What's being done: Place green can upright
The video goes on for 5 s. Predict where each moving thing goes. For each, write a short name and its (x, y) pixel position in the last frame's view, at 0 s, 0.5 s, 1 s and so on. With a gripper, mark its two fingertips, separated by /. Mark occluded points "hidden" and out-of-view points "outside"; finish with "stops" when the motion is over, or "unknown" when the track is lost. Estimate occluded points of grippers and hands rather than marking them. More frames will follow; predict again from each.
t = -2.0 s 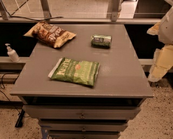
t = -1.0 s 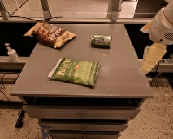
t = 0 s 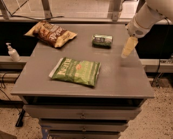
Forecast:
green soda can: (102, 40) (102, 40) (102, 41) (101, 41) (101, 41) (101, 41) (101, 41) (102, 41) (105, 37) (108, 34) (110, 33)
robot gripper with yellow fingers: (123, 56)/(126, 27) (114, 50)/(117, 25) (106, 45)/(110, 23) (99, 43)/(104, 23) (97, 44)/(101, 26) (94, 45)/(98, 30) (94, 45)/(96, 34) (95, 44)/(97, 34) (98, 39)/(100, 30) (101, 34)/(103, 26) (104, 31)/(106, 25)

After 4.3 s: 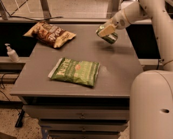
green soda can: (107, 34) (109, 33) (112, 32) (113, 32) (112, 32) (111, 32) (110, 33) (110, 35) (109, 35) (109, 35) (104, 37)
robot gripper with yellow fingers: (100, 35)/(102, 27) (103, 32)/(105, 25) (107, 29)/(108, 24) (109, 27)/(111, 23) (109, 29)/(111, 23) (108, 30)/(112, 23) (107, 32)/(111, 25) (107, 34)/(110, 26) (106, 34)/(110, 26) (106, 35)/(110, 27) (111, 40)/(115, 30)

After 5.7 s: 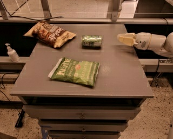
green soda can: (92, 41) (92, 40) (92, 39) (92, 38) (92, 36) (92, 35) (92, 34) (92, 35) (92, 35) (93, 36) (94, 36)
robot gripper with yellow fingers: (119, 39)/(118, 36) (116, 40)/(116, 33) (113, 40)/(114, 29) (111, 42)/(113, 23) (109, 43)/(110, 18) (105, 42)/(104, 17) (100, 43)/(98, 18) (96, 44)/(95, 20) (93, 44)/(92, 23) (90, 43)/(91, 27) (88, 42)/(89, 30)

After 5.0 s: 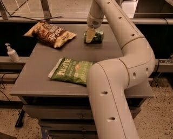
green soda can: (94, 36) (100, 34) (109, 33) (115, 31) (117, 29) (120, 27) (122, 26) (124, 25) (125, 25) (121, 28) (115, 34)
robot gripper with yellow fingers: (88, 42)/(89, 30) (94, 38)/(96, 27) (102, 35)/(104, 25) (108, 31)/(109, 23) (111, 27)/(112, 21) (115, 24)/(116, 19) (118, 22)/(119, 17) (119, 21)/(121, 16) (120, 21)/(121, 17) (117, 24)/(119, 19) (111, 30)/(114, 25)

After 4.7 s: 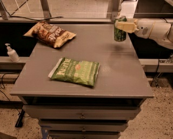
green soda can: (120, 29) (113, 36) (111, 39) (111, 39) (111, 39) (111, 39) (111, 39) (111, 39) (110, 39) (111, 39) (114, 40)
robot gripper with yellow fingers: (116, 24)/(118, 20) (108, 33)/(112, 27) (106, 36)/(110, 30) (105, 36)/(110, 30) (106, 36)/(110, 30) (106, 36)/(110, 30) (106, 36)/(110, 30) (106, 36)/(110, 30) (105, 37)/(110, 30) (106, 38)/(111, 30) (108, 41)/(115, 28)

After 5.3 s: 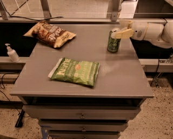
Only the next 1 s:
robot gripper with yellow fingers: (112, 35)/(120, 22) (130, 19)/(139, 3) (146, 3)/(154, 0)

